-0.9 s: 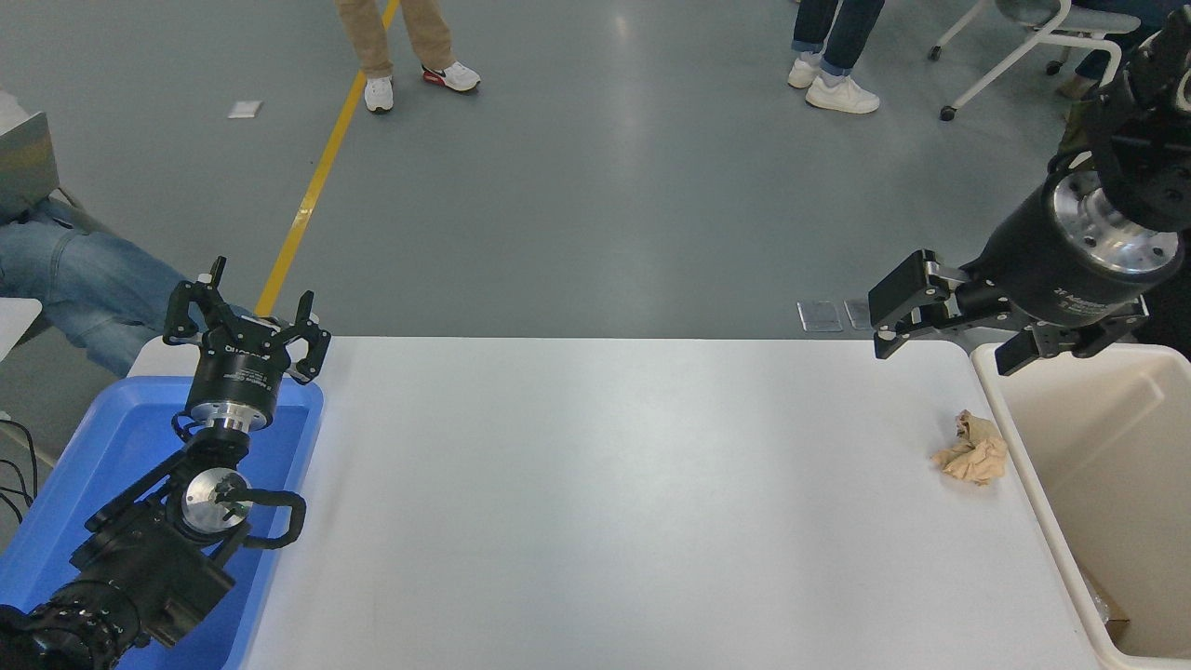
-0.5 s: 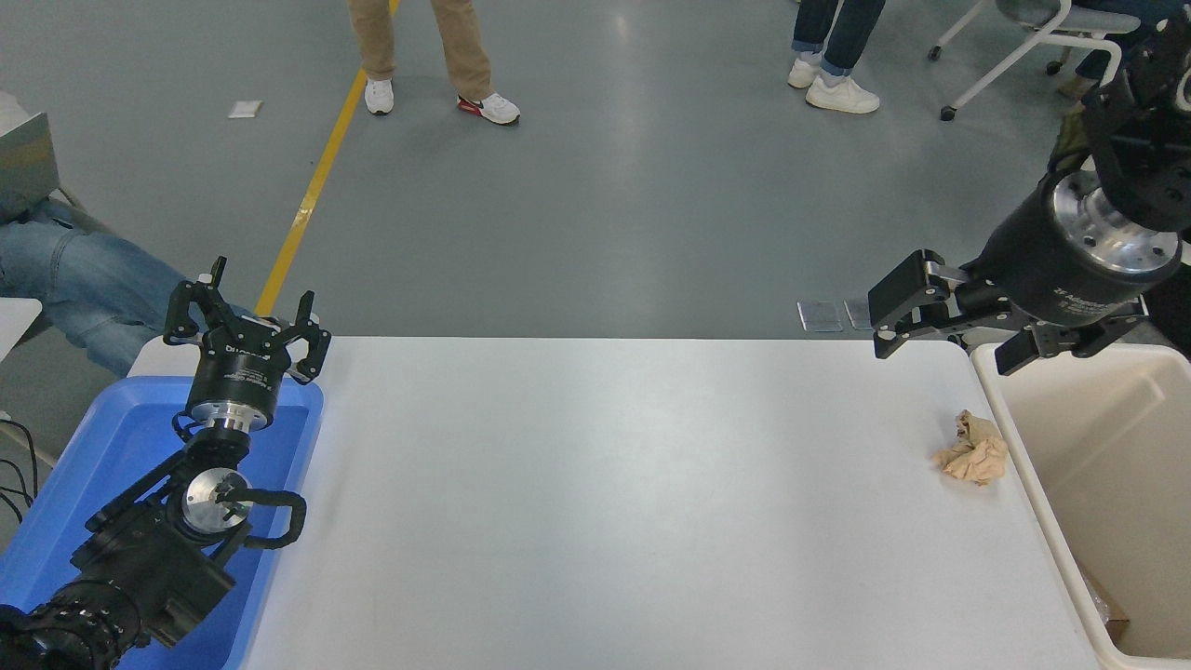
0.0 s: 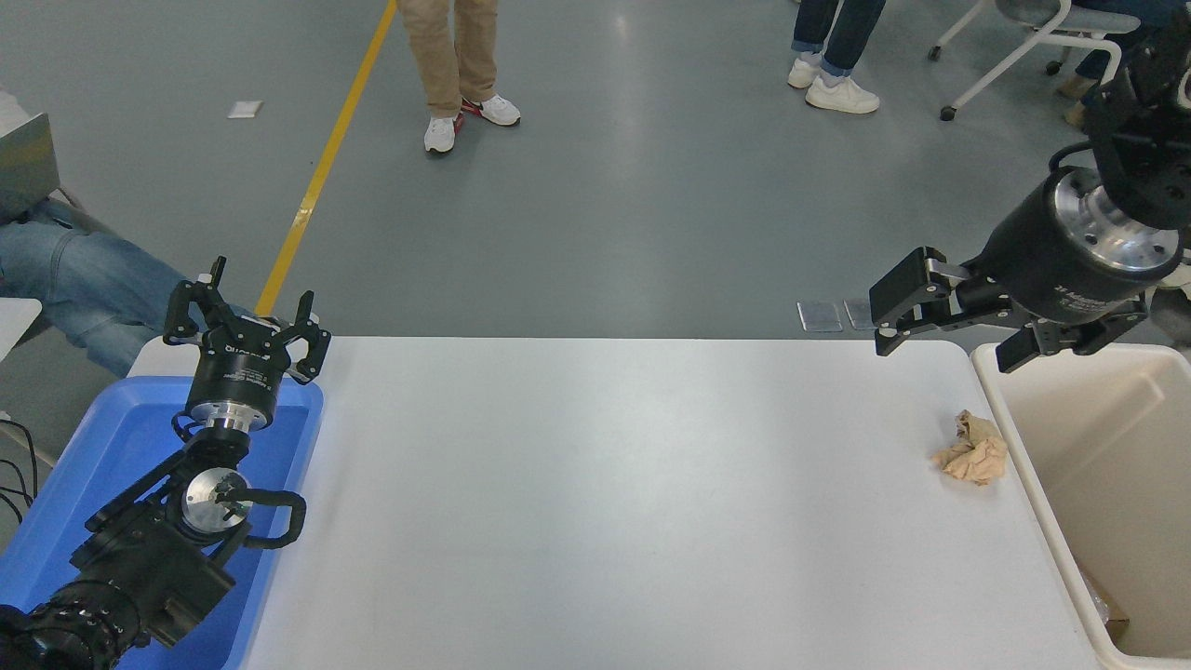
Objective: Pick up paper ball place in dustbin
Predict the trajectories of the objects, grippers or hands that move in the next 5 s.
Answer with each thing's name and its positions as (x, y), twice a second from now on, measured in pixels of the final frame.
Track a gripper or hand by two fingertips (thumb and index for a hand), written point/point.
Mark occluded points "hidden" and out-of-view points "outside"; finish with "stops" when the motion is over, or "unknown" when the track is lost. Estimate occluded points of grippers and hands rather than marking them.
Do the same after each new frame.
human hand on the left: outside outside outside outside outside outside (1115, 275)/(1104, 303) (1100, 261)/(1084, 289) (1095, 251)/(1076, 279) stops
human hand on the right: outside outside outside outside outside outside (1120, 313)/(1105, 335) (1083, 308)/(1076, 325) (1061, 316)/(1057, 331) stops
robot's right gripper: (890, 344)/(1002, 361) (893, 345)/(1005, 362) (894, 341)/(1003, 361) (906, 330)/(1013, 355) (925, 312)/(1025, 339) (1012, 308)/(1101, 340) (999, 371)/(1071, 414) (986, 422)/(1044, 476) (977, 421)/(1030, 475) (986, 446)/(993, 454) (972, 449)/(972, 449)

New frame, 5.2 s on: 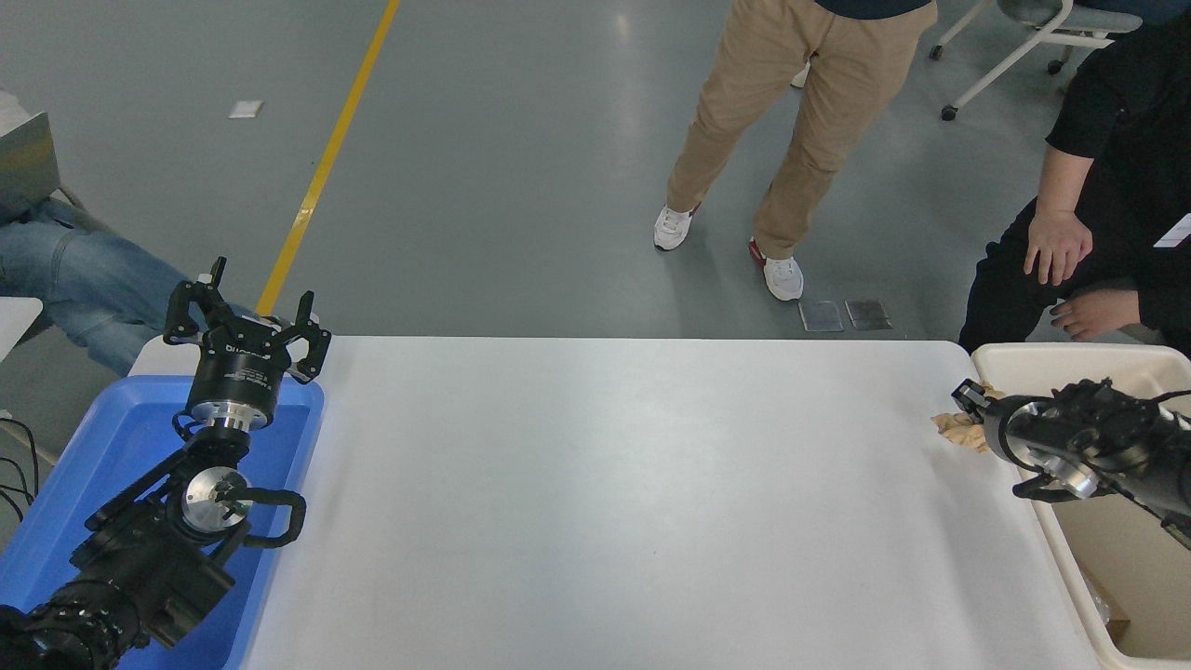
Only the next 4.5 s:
crumpled brown paper ball: (970, 423) (998, 337) (1068, 230) (1158, 207) hidden hidden (1083, 545) hidden hidden hidden
human hand on the left: (1089, 249)/(1070, 277) (1089, 251)/(1070, 277) (1089, 251)/(1070, 277) (1087, 249)/(1068, 277) (1090, 251)/(1071, 277) (1084, 212)/(1076, 236) (1072, 147)/(1082, 168) (1082, 125)/(1092, 144) outside outside
robot's right gripper: (987, 418)/(987, 418) (1016, 329)/(1016, 329) (1093, 219)/(1093, 219) outside outside outside (1162, 458)/outside (1122, 344)/(1178, 406) (885, 226)/(954, 262) (809, 317)/(894, 338)

